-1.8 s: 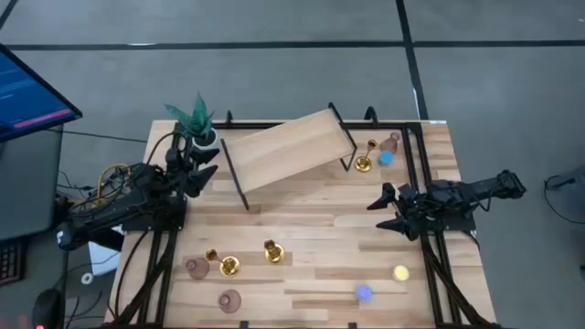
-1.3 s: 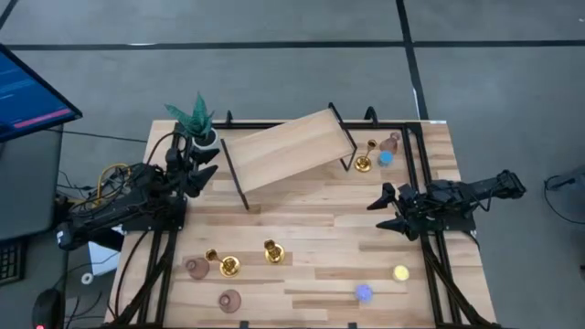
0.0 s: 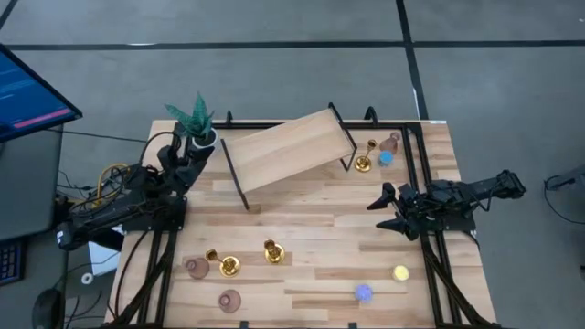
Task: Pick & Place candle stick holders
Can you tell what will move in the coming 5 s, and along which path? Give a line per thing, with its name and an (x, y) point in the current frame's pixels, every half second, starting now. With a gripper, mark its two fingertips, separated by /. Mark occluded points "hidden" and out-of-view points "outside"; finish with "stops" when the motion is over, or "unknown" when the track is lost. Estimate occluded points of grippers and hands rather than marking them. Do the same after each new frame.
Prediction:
robot's left gripper: (216, 148)/(208, 163) (216, 147)/(209, 163) (209, 144)/(202, 162) (196, 143)/(187, 166) (201, 130)/(197, 151) (205, 122)/(205, 145) (218, 126)/(219, 150) (197, 158)/(202, 176) (181, 186)/(186, 202) (189, 202)/(192, 218) (198, 216)/(199, 235)
robot's right gripper: (376, 225)/(367, 209) (376, 225)/(367, 209) (381, 220)/(371, 203) (389, 196)/(380, 180) (383, 173)/(382, 161) (395, 167)/(392, 154) (388, 165)/(388, 150) (379, 174)/(380, 157) stops

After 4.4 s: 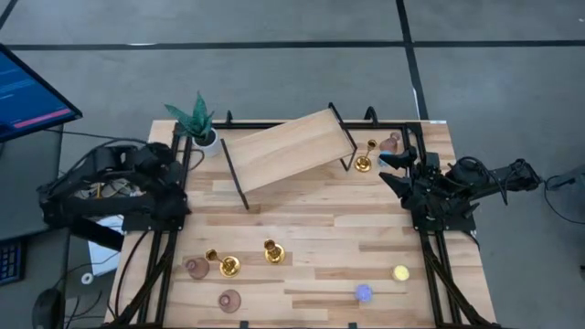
tall gold candlestick holder: (224, 262) (224, 262) (224, 262) (224, 262) (224, 262) (224, 262) (225, 261) (227, 250) (230, 241) (230, 223) (229, 188)
robot's left gripper: (188, 198)/(191, 214) (196, 212)/(197, 231) (200, 231)/(198, 254) (211, 237)/(208, 262) (215, 243)/(212, 269) (221, 245)/(217, 271) (222, 247)/(220, 264) (226, 243)/(226, 248) (229, 236)/(229, 237) (225, 220)/(225, 221) (209, 179)/(209, 181)

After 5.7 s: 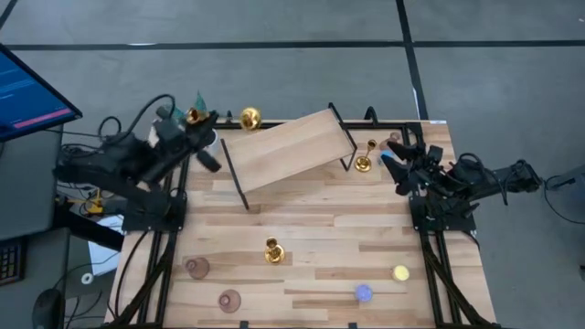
tall gold candlestick holder: (226, 118) (279, 98) (295, 93) (305, 94) (311, 96) (313, 100) stops
robot's left gripper: (220, 112)/(221, 113) (271, 89)/(272, 90) (291, 80)/(291, 81) (306, 85)/(306, 85) (313, 84)/(313, 85) (314, 87)/(315, 88) (315, 88)/(315, 89) (315, 89)/(315, 90) (314, 88)/(315, 91) (314, 87)/(316, 92) (309, 88)/(314, 99)

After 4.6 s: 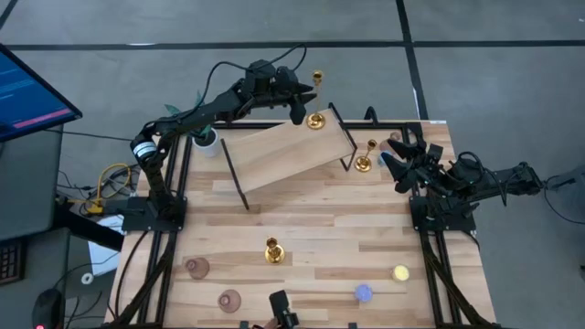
robot's left gripper: (313, 87)/(316, 93) (305, 88)/(310, 100) (263, 86)/(267, 99) (222, 112)/(224, 122) (224, 148)/(225, 152) (222, 162)/(222, 162) (223, 162)/(223, 163) (227, 162)/(227, 162) stops
robot's right gripper: (382, 154)/(388, 141) (382, 154)/(388, 141) (382, 154)/(388, 141) (367, 162)/(375, 148) (356, 174)/(361, 155) (332, 211)/(334, 187) (317, 245)/(319, 222) (299, 247)/(302, 227) (289, 250)/(292, 230) (276, 258)/(276, 239) (271, 257)/(270, 238)

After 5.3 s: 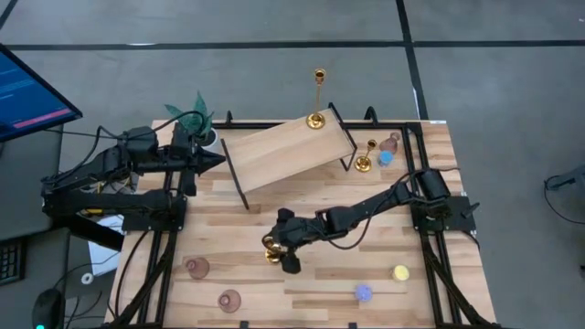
medium gold candlestick holder: (273, 251) (273, 250) (278, 246) (291, 175) (288, 139) (281, 125) (278, 124) (279, 122) stops
robot's right gripper: (268, 257)/(267, 238) (267, 253)/(267, 242) (271, 245)/(271, 244) (288, 170)/(288, 170) (286, 123)/(287, 123) (273, 123)/(273, 123) (273, 118)/(273, 118) (275, 117)/(275, 117) (275, 117)/(277, 115) (272, 121)/(280, 113) (281, 130)/(290, 119)

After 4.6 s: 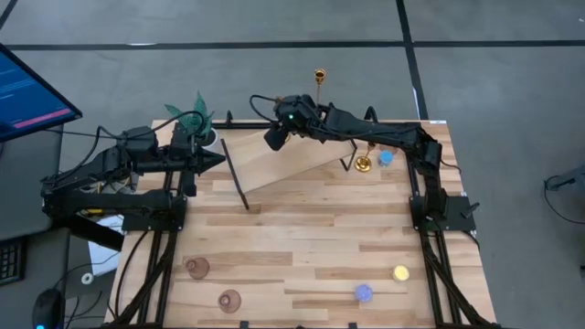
robot's left gripper: (227, 158)/(227, 159) (225, 158)/(225, 158) (217, 156)/(217, 157) (217, 156)/(217, 157) (217, 156)/(217, 157) (217, 150)/(217, 151) (217, 150)/(217, 150) stops
robot's right gripper: (272, 123)/(281, 113) (290, 133)/(298, 121) (373, 131)/(387, 123) (375, 171)/(387, 167) (367, 180)/(381, 174) (363, 171)/(379, 165) (362, 165)/(378, 159) (363, 168)/(378, 163) (363, 171)/(377, 165) (361, 172)/(375, 166) (358, 176)/(372, 168)

